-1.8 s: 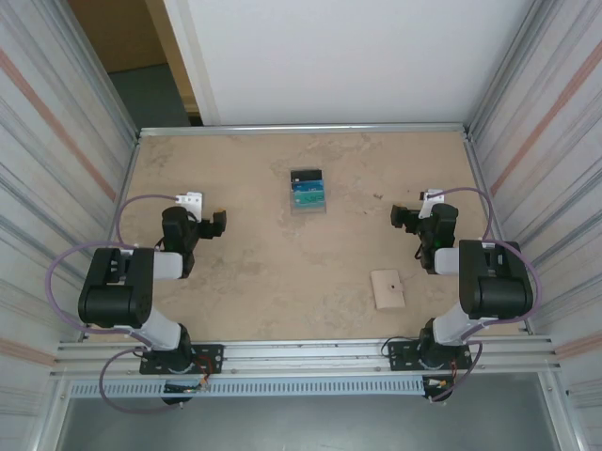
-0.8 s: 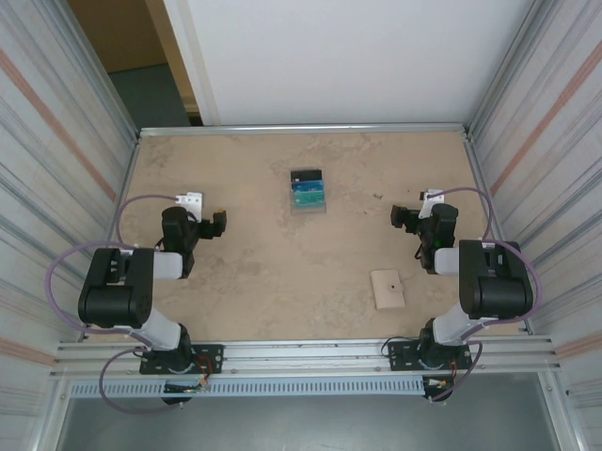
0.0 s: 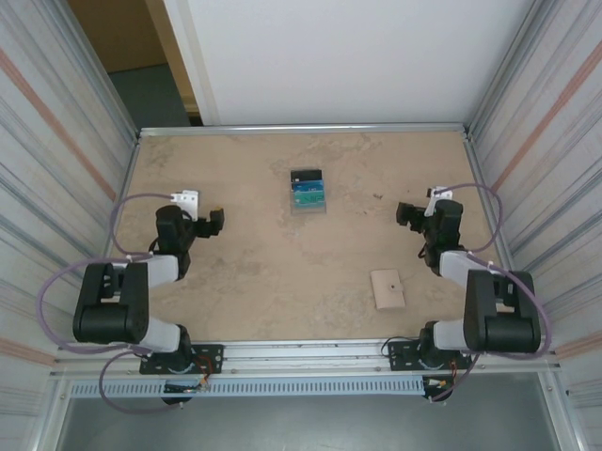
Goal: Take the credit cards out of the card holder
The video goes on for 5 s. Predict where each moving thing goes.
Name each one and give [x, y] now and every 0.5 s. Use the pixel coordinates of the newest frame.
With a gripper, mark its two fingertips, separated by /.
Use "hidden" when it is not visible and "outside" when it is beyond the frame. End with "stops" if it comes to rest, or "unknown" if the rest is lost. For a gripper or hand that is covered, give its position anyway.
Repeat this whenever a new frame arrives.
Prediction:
pale pink card holder: [388, 288] [388, 288] [388, 288] [388, 288] [388, 288] [380, 287] [364, 275] [344, 253] [329, 234] [321, 228] [319, 228]
robot's left gripper: [185, 205]/[217, 208] [201, 197]/[234, 205] [192, 187]/[228, 192] [182, 191]/[217, 188] [183, 193]/[216, 188] [183, 192]/[217, 186] [190, 195]/[221, 187] [241, 201]/[267, 201] [291, 212]/[307, 219] [307, 220]/[320, 227] [314, 224]/[317, 225]
robot's right gripper: [408, 203]/[439, 207] [396, 217]/[429, 228] [383, 265]/[416, 278] [377, 279]/[409, 293] [371, 284]/[403, 297] [364, 288]/[391, 295] [353, 281]/[374, 283] [336, 257]/[356, 255] [320, 241]/[338, 237] [313, 238]/[331, 234] [309, 238]/[329, 233]

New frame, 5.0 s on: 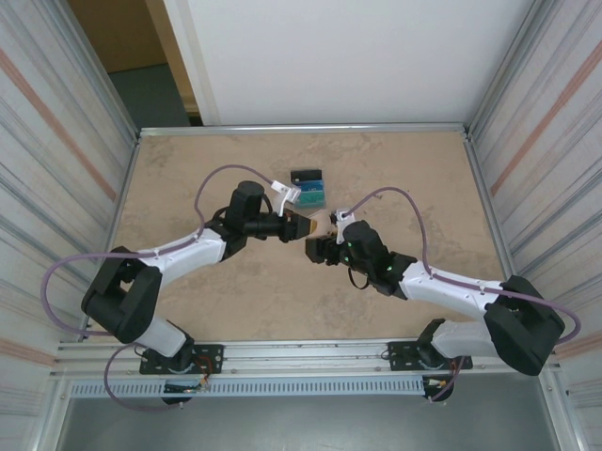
pale pink card holder: [319, 228] [314, 235] [314, 240] [314, 246] [319, 238] [319, 233] [317, 233] [317, 232] [317, 231] [318, 230] [316, 222]
robot's left gripper: [314, 224]/[317, 225] [309, 224]/[310, 226] [308, 232]/[308, 235] [310, 236]/[309, 239] [305, 221]/[308, 238] [308, 226]/[313, 237] [310, 231]/[313, 239] [310, 232]/[314, 243] [309, 234]/[314, 247] [310, 237]/[312, 245] [310, 235]/[311, 237]
robot's right gripper: [308, 238]/[329, 233] [317, 229]/[343, 220] [324, 237]/[337, 226] [319, 238]/[322, 235] [328, 226]/[330, 225] [326, 224]/[328, 223] [326, 223]/[327, 222] [326, 222]/[327, 221] [326, 222]/[327, 221] [326, 222]/[327, 221] [320, 219]/[333, 215]

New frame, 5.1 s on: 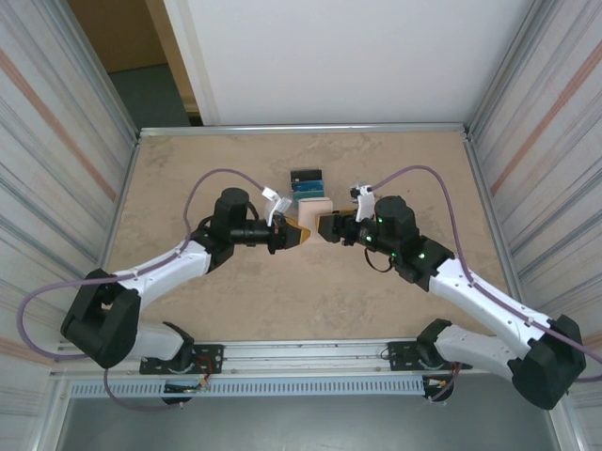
pale pink card holder: [315, 220] [309, 210] [307, 210] [307, 210] [307, 210] [307, 210] [307, 210] [312, 214] stops
robot's right gripper: [318, 216]/[334, 212] [309, 213]/[324, 211] [310, 208]/[321, 207] [313, 207]/[319, 207] [314, 207]/[318, 207] [324, 205]/[326, 205] [334, 206]/[346, 207] [334, 210]/[345, 209] [330, 213]/[338, 210] [326, 216]/[330, 213] [325, 220]/[326, 219]

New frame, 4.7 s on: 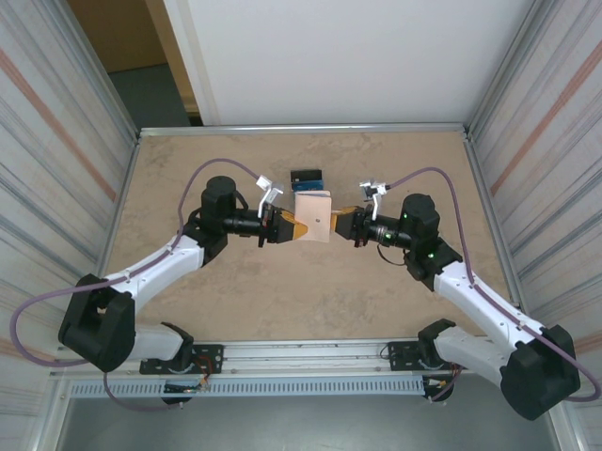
robot's left gripper: [307, 228]/[307, 230] [313, 219]/[315, 231] [314, 218]/[321, 235] [311, 218]/[317, 225] stops
robot's right gripper: [326, 216]/[327, 214] [325, 225]/[325, 224] [332, 219]/[333, 218] [339, 216]/[340, 216] [330, 219]/[344, 215] [315, 235]/[338, 219] [310, 236]/[333, 220] [314, 230]/[336, 216] [322, 225]/[341, 213] stops

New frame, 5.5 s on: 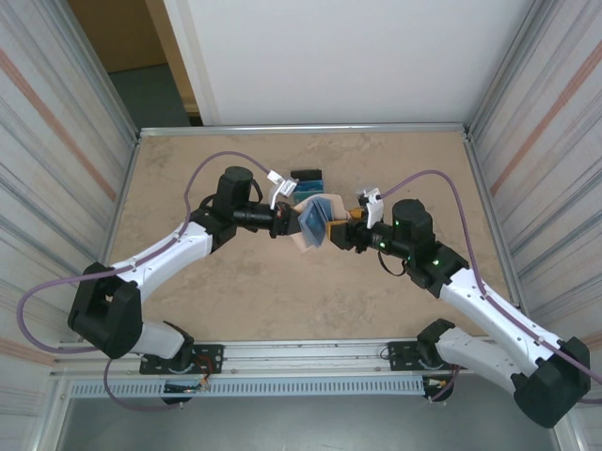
pale pink card holder: [319, 222] [319, 222] [320, 223] [321, 223] [321, 223] [322, 223] [324, 221] [326, 220] stops
robot's left gripper: [313, 222]/[313, 223] [313, 223]/[313, 223] [313, 222]/[313, 223] [314, 222]/[314, 223] [314, 223]/[315, 223] [315, 223]/[315, 224] [315, 224]/[315, 224] [314, 222]/[317, 225] [315, 219]/[319, 225] [321, 220]/[326, 226] [320, 223]/[321, 225]
robot's right gripper: [328, 222]/[340, 214] [326, 225]/[339, 216] [325, 226]/[339, 215] [325, 226]/[342, 214] [327, 224]/[341, 214] [330, 220]/[345, 212] [333, 219]/[342, 214] [338, 219]/[341, 217] [344, 215]/[345, 215] [344, 214]/[346, 213] [340, 215]/[356, 213]

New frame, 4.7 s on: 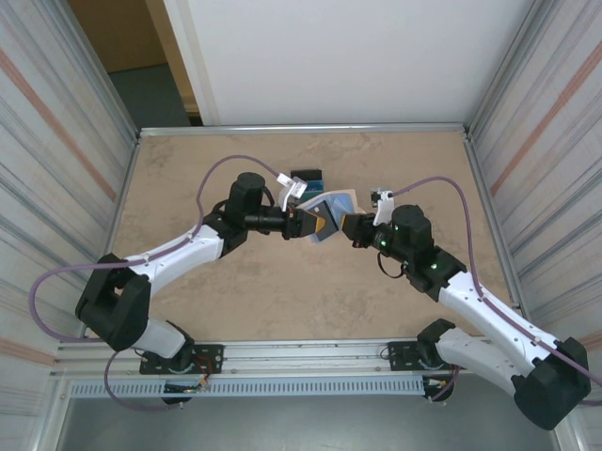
pale pink card holder: [330, 215] [331, 222] [329, 224] [329, 231] [320, 243] [315, 252] stops
robot's left gripper: [322, 221]/[325, 223] [319, 225]/[320, 226] [316, 230]/[317, 231] [297, 219]/[314, 229] [270, 207]/[296, 217] [270, 211]/[297, 220] [271, 215]/[297, 225] [276, 240]/[291, 242] [284, 244]/[294, 244] [290, 242]/[300, 244] [286, 246]/[298, 250]
robot's right gripper: [343, 214]/[346, 213] [336, 219]/[356, 215] [346, 215]/[348, 215] [349, 217]/[351, 217] [330, 237]/[333, 238] [326, 241]/[333, 245] [341, 238]/[354, 243] [335, 235]/[345, 237] [317, 245]/[322, 247] stops

